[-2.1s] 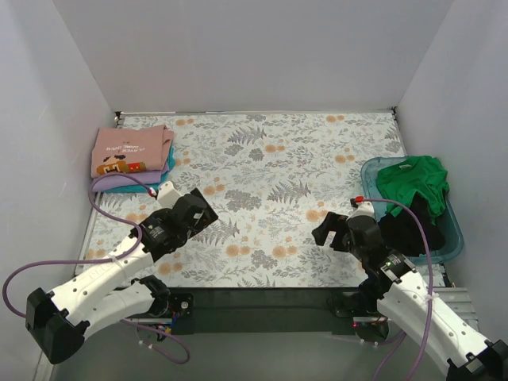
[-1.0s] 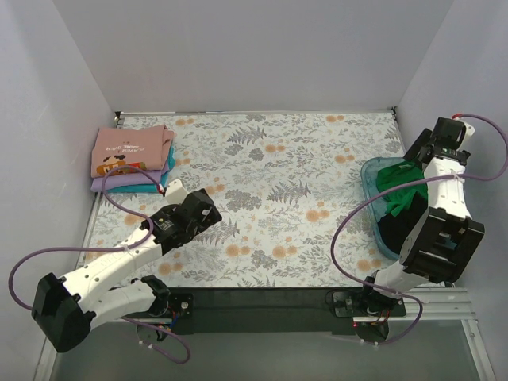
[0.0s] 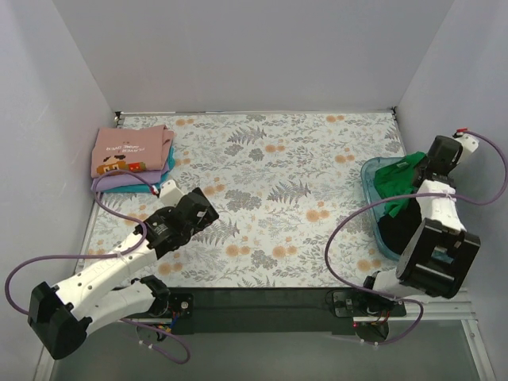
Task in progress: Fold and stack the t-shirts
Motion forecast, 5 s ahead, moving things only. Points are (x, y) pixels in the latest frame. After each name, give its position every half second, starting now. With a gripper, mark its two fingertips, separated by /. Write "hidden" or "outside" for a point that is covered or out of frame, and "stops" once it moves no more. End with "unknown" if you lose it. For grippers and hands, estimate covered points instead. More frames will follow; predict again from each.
green t-shirt: (407, 182) (404, 156) (324, 131) (217, 156) (237, 188) (254, 215) (254, 215) (254, 214) (247, 207) (242, 197) (248, 204)
robot's left gripper: (187, 226)/(212, 210) (185, 224)/(209, 207) (183, 228)/(206, 210) (173, 243)/(195, 222) (179, 244)/(201, 223) (181, 219)/(201, 198) (193, 209)/(204, 200) (198, 200)/(199, 199) (184, 176)/(185, 175) (147, 170)/(147, 169) (181, 156)/(195, 139)
robot's right gripper: (430, 167)/(430, 168) (454, 102)/(454, 102) (315, 52)/(315, 52) (238, 129)/(239, 129) (311, 214)/(329, 217) (305, 201)/(330, 202) (284, 195)/(307, 195) (293, 200)/(295, 200) (301, 173)/(301, 173) (340, 166)/(340, 166) (317, 159)/(332, 161)

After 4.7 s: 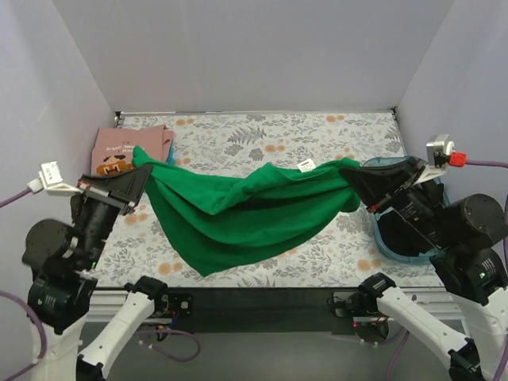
green t-shirt: (242, 211) (251, 200) (259, 191) stops
robot's left gripper: (150, 161)/(151, 161) (177, 164)/(194, 145) (181, 209)/(201, 188) (201, 264)/(224, 247) (200, 266)/(217, 254) (210, 255)/(213, 253) (197, 235)/(198, 233) (190, 222)/(191, 221) (190, 222)/(191, 221) (189, 222)/(190, 220) (185, 221)/(186, 220)
robot's right gripper: (341, 164)/(341, 164) (311, 170)/(337, 174) (307, 199)/(331, 201) (311, 228)/(333, 233) (312, 232)/(334, 238) (312, 232)/(334, 238) (308, 241)/(331, 244) (286, 245)/(311, 240) (280, 241)/(298, 236) (285, 233)/(293, 231) (317, 243)/(317, 243)

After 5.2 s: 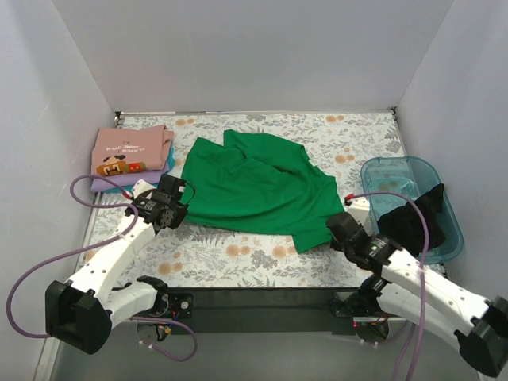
green t-shirt: (259, 189) (263, 171) (274, 171) (271, 216) (264, 237) (261, 226) (260, 226) (259, 233) (259, 238) stops
robot's left gripper: (180, 215)/(181, 214) (170, 162)/(170, 160) (92, 116)/(92, 114) (112, 113)/(112, 112) (185, 173)/(186, 172) (194, 155)/(195, 153) (192, 161)/(193, 159) (188, 163)/(189, 162) (185, 177)/(187, 176) (181, 183)/(182, 182) (177, 197)/(191, 186)
robot's right gripper: (337, 236)/(337, 236) (369, 166)/(369, 166) (473, 112)/(473, 112) (439, 83)/(439, 83) (350, 134)/(350, 134) (329, 143)/(329, 143) (330, 139)/(330, 139) (334, 175)/(334, 175) (337, 202)/(337, 202) (333, 218)/(333, 218) (331, 228)/(331, 228)

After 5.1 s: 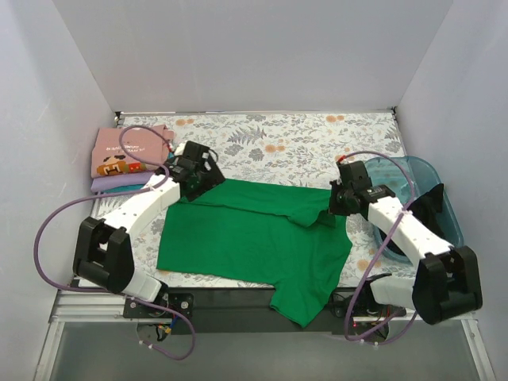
robot's left gripper: (201, 194)/(220, 182) (262, 213)/(284, 209) (292, 218)/(311, 214) (303, 217)/(315, 212) (307, 220)/(308, 220) (302, 219)/(303, 219) (310, 210)/(314, 209) (308, 210)/(312, 209) (305, 212)/(306, 212) (302, 221)/(303, 221) (297, 230)/(298, 230)
robot's right gripper: (330, 210)/(330, 210) (322, 194)/(322, 194) (320, 200)/(320, 200) (322, 200)/(322, 200) (322, 202)/(322, 202) (324, 206)/(324, 206) (324, 205)/(324, 205) (324, 206)/(324, 206) (324, 205)/(324, 205) (328, 218)/(328, 218) (327, 231)/(327, 231)

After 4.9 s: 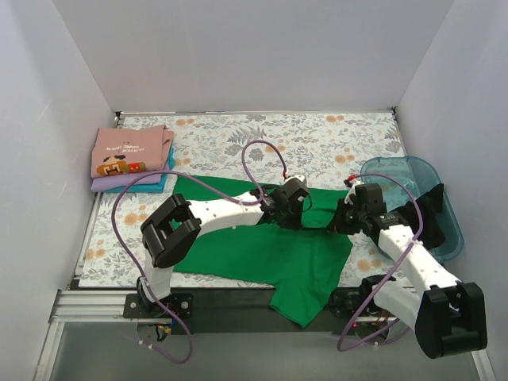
green t-shirt: (259, 240) (259, 240) (259, 240) (259, 240) (263, 226) (266, 205) stops
robot's left gripper: (299, 227)/(301, 227) (291, 238)/(296, 239) (274, 228)/(301, 236) (212, 198)/(237, 189) (199, 188)/(220, 174) (203, 169)/(223, 155) (190, 182)/(212, 166) (169, 247)/(183, 221) (175, 246)/(183, 230) (180, 235)/(180, 234) (178, 237)/(179, 235)
robot's right gripper: (328, 227)/(328, 227) (326, 238)/(326, 238) (316, 229)/(338, 229) (312, 213)/(335, 216) (312, 188)/(335, 192) (313, 166)/(334, 168) (324, 167)/(349, 170) (332, 208)/(356, 215) (330, 217)/(353, 224) (328, 229)/(351, 236) (302, 269)/(326, 264)

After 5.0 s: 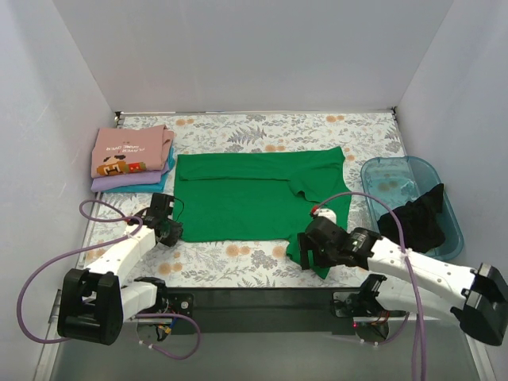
green t-shirt: (266, 202) (266, 202) (265, 199) (264, 193) (261, 184) stops
robot's left gripper: (178, 237)/(179, 235) (178, 236)/(179, 235) (180, 233)/(181, 231) (182, 214)/(183, 213) (179, 203)/(179, 201) (180, 193)/(180, 192) (172, 191)/(184, 169) (168, 196)/(182, 173) (167, 217)/(182, 194) stops
robot's right gripper: (301, 263)/(326, 260) (313, 268)/(327, 266) (320, 253)/(320, 253) (320, 216)/(320, 216) (321, 182)/(321, 182) (321, 171)/(321, 171) (313, 159)/(320, 159) (298, 171)/(322, 169) (278, 184)/(298, 182) (262, 156)/(281, 156) (277, 166)/(297, 163)

